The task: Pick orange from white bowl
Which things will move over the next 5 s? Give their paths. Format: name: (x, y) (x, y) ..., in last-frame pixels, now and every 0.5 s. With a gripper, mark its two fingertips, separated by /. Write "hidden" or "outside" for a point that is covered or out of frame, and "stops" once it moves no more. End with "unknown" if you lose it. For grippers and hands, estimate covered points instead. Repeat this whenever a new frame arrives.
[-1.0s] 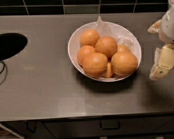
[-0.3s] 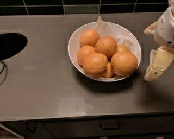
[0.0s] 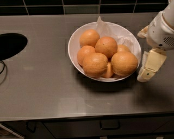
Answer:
robot gripper: (139, 80)/(138, 35) (136, 81)/(135, 37) (132, 81)/(133, 39) (129, 82)/(131, 41) (124, 80)/(126, 47) (120, 74)/(123, 50) (119, 73)/(121, 51) (118, 74)/(121, 51) (117, 77)/(120, 52) (117, 79)/(120, 51) (117, 79)/(120, 51)

